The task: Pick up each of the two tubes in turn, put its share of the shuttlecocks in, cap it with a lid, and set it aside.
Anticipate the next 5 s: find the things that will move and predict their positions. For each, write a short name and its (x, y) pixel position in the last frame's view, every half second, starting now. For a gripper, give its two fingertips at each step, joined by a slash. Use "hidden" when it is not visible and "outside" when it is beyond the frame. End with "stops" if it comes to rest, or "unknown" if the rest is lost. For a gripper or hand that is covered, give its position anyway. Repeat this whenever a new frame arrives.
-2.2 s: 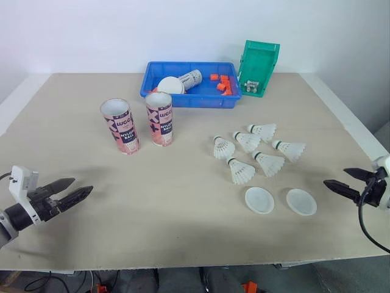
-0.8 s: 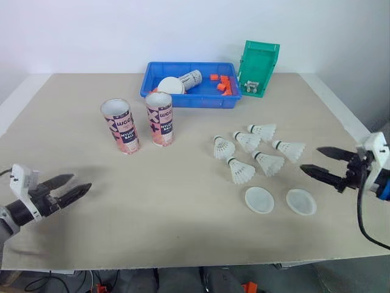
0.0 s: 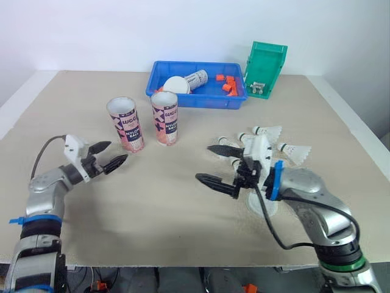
pink shuttlecock tube: (126, 125) (129, 123) (130, 123) (132, 123) (128, 140) (125, 157) (121, 173) (122, 174) (123, 175) (126, 175) (129, 174)
pink shuttlecock tube: (165, 118) (168, 118) (169, 118) (169, 118) (169, 118) (170, 118) (171, 118) (172, 118) stops
white shuttlecock: (244, 172) hidden hidden hidden hidden hidden (249, 173) (249, 173) (248, 170) (243, 160) (194, 155)
white round lid: (263, 203) (265, 203) (265, 203) (265, 203) (266, 204) (266, 204) (267, 204) (267, 204) (267, 205) (268, 207) (270, 208)
left gripper: (112, 142)/(128, 155) (122, 137)/(137, 148) (129, 132)/(149, 142) (130, 132)/(149, 142) (124, 146)/(138, 161) (117, 161)/(127, 180) (111, 176)/(116, 199) (112, 176)/(117, 199) (113, 176)/(117, 199) (116, 176)/(120, 199) (118, 175)/(123, 199)
right gripper: (195, 176)/(207, 148) (183, 178)/(196, 148) (183, 175)/(197, 145) (185, 176)/(199, 146) (202, 187)/(217, 161) (218, 197)/(234, 175) (235, 208)/(252, 189) (230, 188)/(251, 176) (238, 177)/(252, 171) (237, 167)/(244, 164) (192, 165)/(196, 161)

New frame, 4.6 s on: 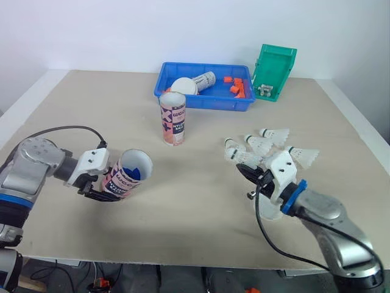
pink shuttlecock tube: (127, 175) (130, 174) (132, 174) (131, 174) (130, 175) (131, 175) (131, 175) (134, 175) (136, 175) stops
white shuttlecock: (242, 157) (181, 154) (145, 163) (134, 172) hidden hidden hidden hidden hidden hidden hidden
white shuttlecock: (234, 150) hidden (238, 151) (236, 150) (235, 150) (235, 150) (234, 148) (201, 140) (166, 148) (149, 163) (141, 173)
left gripper: (116, 176)/(121, 199) (119, 175)/(123, 199) (121, 175)/(125, 199) (120, 176)/(124, 199) (119, 176)/(124, 200) (120, 176)/(124, 200) (120, 176)/(125, 200) (123, 176)/(127, 200) (126, 176)/(129, 200) stops
right gripper: (236, 165)/(243, 162) (181, 165)/(184, 161) (161, 168)/(155, 149) (195, 161)/(200, 142) (218, 159)/(236, 148) (220, 159)/(239, 151) (222, 152)/(236, 147) (194, 150)/(199, 146) (164, 162)/(169, 149) (185, 159)/(195, 135) (239, 159)/(255, 130)

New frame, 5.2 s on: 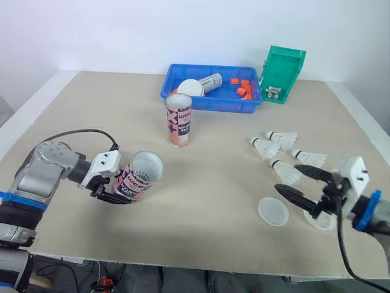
pink shuttlecock tube: (138, 176) (141, 176) (141, 177) (141, 177) (143, 176) (143, 175) (143, 175) (142, 175) (138, 175) (149, 172) (179, 167)
white shuttlecock: (286, 172) (289, 173) (293, 170) (281, 154) (188, 144) (160, 162) (148, 169) (147, 170) (142, 170) (152, 165) (179, 157)
left gripper: (128, 178)/(132, 202) (130, 178)/(135, 201) (131, 178)/(135, 202) (131, 178)/(135, 202) (132, 177)/(136, 201) (132, 177)/(136, 201) (132, 177)/(136, 201) (131, 177)/(135, 201) (129, 177)/(134, 202) (144, 176)/(149, 199) (184, 174)/(189, 196)
right gripper: (274, 186)/(294, 166) (279, 192)/(299, 178) (277, 178)/(294, 173) (278, 165)/(285, 164) (194, 157)/(197, 151) (172, 174)/(165, 160) (154, 178)/(147, 165) (140, 173)/(137, 169) (133, 169)/(130, 165) (182, 154)/(179, 150) (257, 182)/(252, 161)

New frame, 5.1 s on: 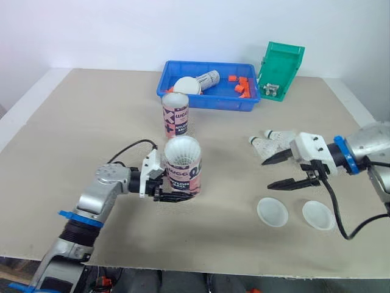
pink shuttlecock tube: (183, 166) (196, 178) (196, 179) (195, 179) (194, 179) (193, 179) (192, 180) stops
pink shuttlecock tube: (175, 119) (176, 121) (174, 121) (172, 122) (170, 122) (168, 123) (166, 123) stops
white shuttlecock: (183, 156) (197, 171) (197, 172) (196, 172) hidden hidden hidden hidden hidden hidden hidden
white round lid: (272, 212) (271, 210) (257, 196) (243, 181) (228, 173) (214, 171) (200, 168) (198, 166) (194, 166) (196, 167) (193, 167)
left gripper: (190, 174)/(194, 196) (200, 184)/(205, 203) (200, 185)/(204, 204) (199, 185)/(202, 204) (197, 185)/(201, 205) (196, 186)/(198, 206) (194, 187)/(196, 207) stops
right gripper: (267, 187)/(261, 164) (271, 206)/(263, 185) (255, 190)/(249, 175) (237, 171)/(235, 164) (220, 162)/(219, 158) (204, 161)/(202, 157) (187, 159)/(185, 156) (185, 159)/(182, 155) (181, 159)/(178, 156) (183, 159)/(180, 155) (183, 166)/(165, 146)

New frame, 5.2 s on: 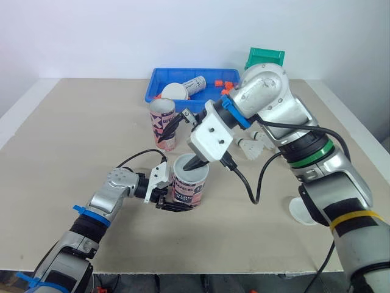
pink shuttlecock tube: (190, 181) (190, 181) (186, 181) (188, 182) (186, 181) (185, 181) (187, 180) (190, 177) (220, 160) (339, 106) (372, 140)
pink shuttlecock tube: (163, 125) (163, 125) (161, 126) (161, 125) (161, 125) (162, 123) (165, 122) (169, 121) (172, 120) (175, 120) (171, 120)
white round lid: (191, 168) (191, 168) (188, 168) (190, 169) (187, 167) (185, 167) (187, 166) (191, 165) (224, 146) (357, 82) (389, 116)
left gripper: (192, 188)/(193, 208) (192, 188)/(193, 208) (190, 188)/(191, 208) (190, 189)/(192, 209) (190, 189)/(191, 209) (181, 186)/(180, 213) (172, 176)/(173, 205) (163, 164)/(167, 195) (164, 150)/(171, 181) (196, 132)/(206, 160) (209, 134)/(219, 160)
right gripper: (183, 169)/(157, 142) (183, 164)/(177, 156) (179, 173)/(176, 170) (195, 157)/(186, 142) (222, 181)/(216, 144) (210, 198)/(209, 163) (199, 199)/(202, 168) (189, 195)/(195, 169) (206, 174)/(217, 154) (315, 108)/(333, 100) (353, 141)/(373, 132)

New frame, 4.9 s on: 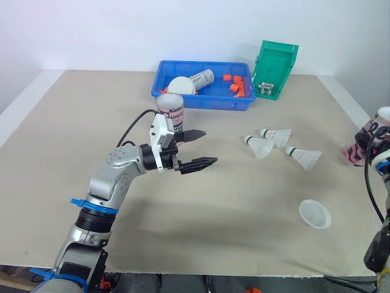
pink shuttlecock tube: (372, 138) (373, 146) (372, 146) (373, 147) (376, 150) stops
pink shuttlecock tube: (171, 120) (171, 120) (171, 121) (173, 121) (176, 120) (178, 119) (180, 119) (182, 118) (180, 117) (166, 136) (152, 156)
white round lid: (389, 114) (389, 124) (389, 124) (389, 125) (389, 127) hidden hidden hidden hidden hidden hidden
left gripper: (207, 133)/(218, 159) (217, 136)/(225, 164) (194, 143)/(204, 168) (162, 147)/(176, 165) (143, 144)/(160, 155) (158, 138)/(174, 149) (166, 135)/(182, 144) (174, 131)/(190, 140) (171, 129)/(187, 137) (156, 143)/(165, 158) (141, 157)/(143, 179)
right gripper: (355, 137)/(374, 128) (342, 157)/(367, 147) (338, 171)/(364, 165) (297, 170)/(319, 159) (227, 161)/(243, 139) (209, 168)/(225, 145) (207, 170)/(223, 146) (204, 171)/(221, 146) (205, 170)/(222, 146) (227, 171)/(247, 153) (249, 171)/(272, 160)

